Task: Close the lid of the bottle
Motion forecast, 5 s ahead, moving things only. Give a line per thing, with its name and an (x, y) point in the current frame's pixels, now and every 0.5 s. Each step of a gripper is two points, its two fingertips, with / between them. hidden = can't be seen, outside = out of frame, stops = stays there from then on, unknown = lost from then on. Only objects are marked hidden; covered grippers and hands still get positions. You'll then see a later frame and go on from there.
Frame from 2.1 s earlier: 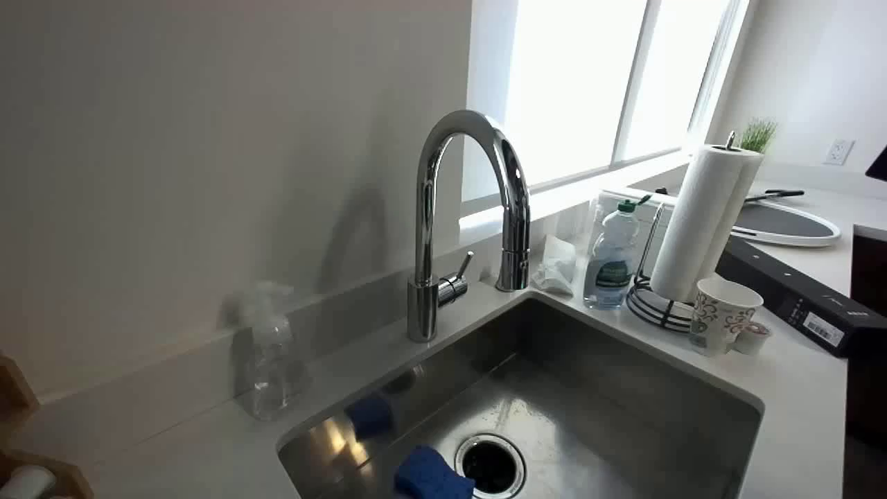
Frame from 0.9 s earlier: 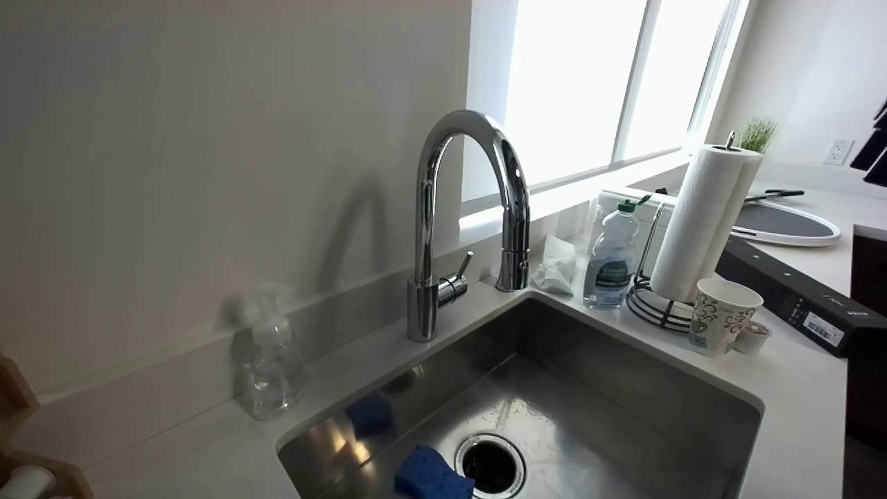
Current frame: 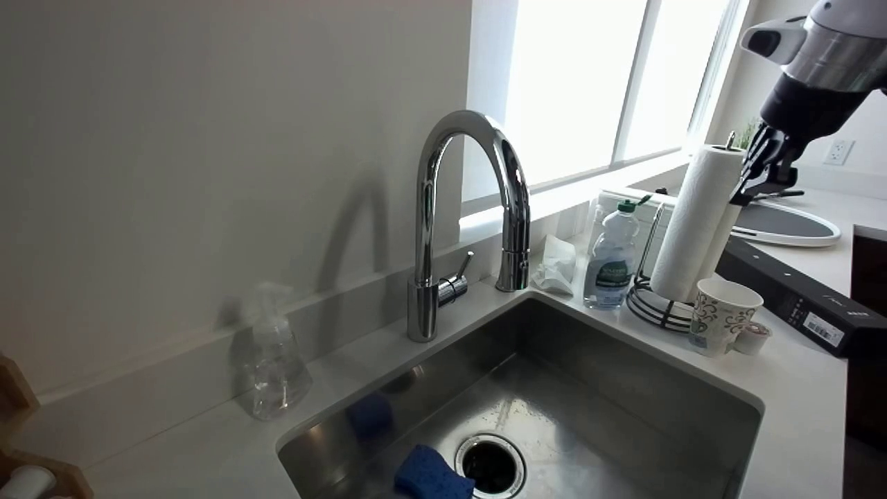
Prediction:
gripper: (736, 202)/(736, 202) (727, 196)/(727, 196) (720, 185)/(720, 186) (702, 191)/(702, 192) (680, 203)/(680, 204) (659, 192)/(659, 193) (656, 189)/(656, 189) (658, 192)/(658, 192) (658, 196)/(657, 197) (647, 197)/(647, 197) (639, 187)/(638, 187)

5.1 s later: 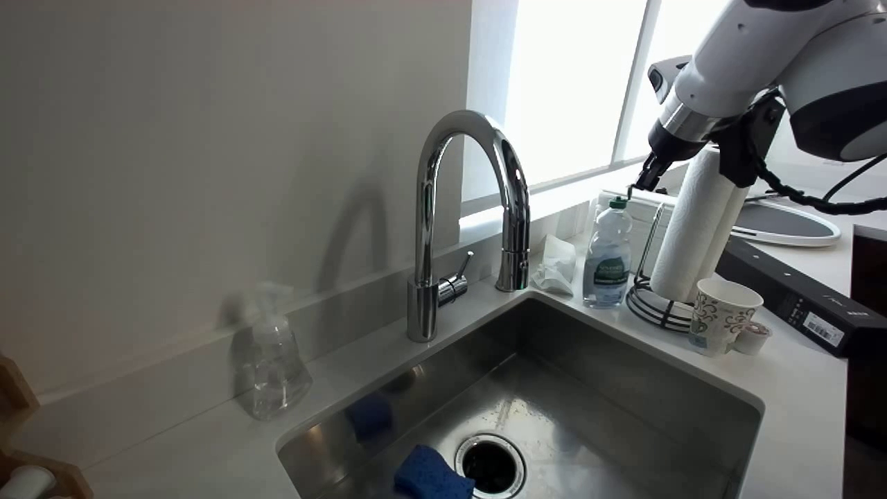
gripper: (638, 186)/(638, 186) (634, 186)/(634, 187) (632, 191)/(632, 191) (627, 194)/(627, 194) (627, 194)/(627, 195) (628, 198)/(628, 198) (632, 214)/(632, 215) (624, 201)/(623, 201) (615, 178)/(614, 178) (638, 177)/(638, 177) (646, 187)/(645, 187)

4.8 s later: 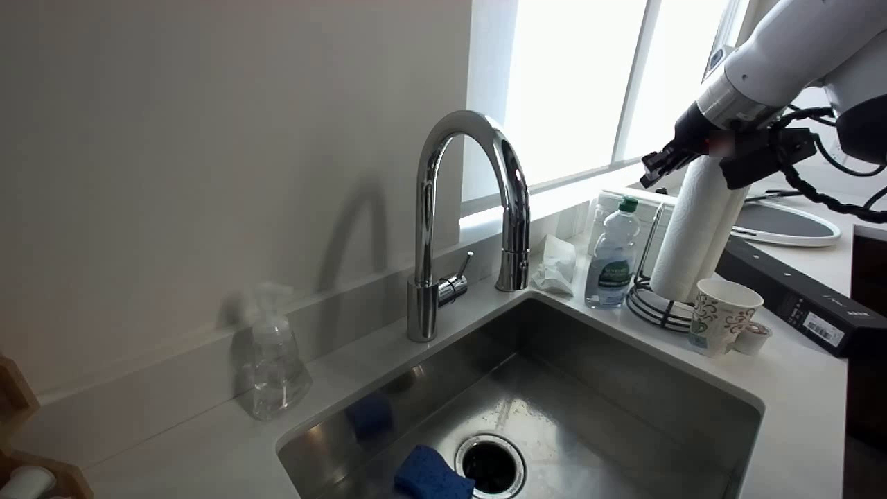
gripper: (644, 183)/(644, 183) (643, 187)/(642, 187) (634, 185)/(633, 185) (626, 194)/(625, 194) (620, 192)/(620, 192) (618, 192)/(617, 192) (619, 193)/(618, 193) (620, 190)/(620, 190) (611, 176)/(610, 176) (633, 178)/(628, 179) (738, 238)/(726, 247)

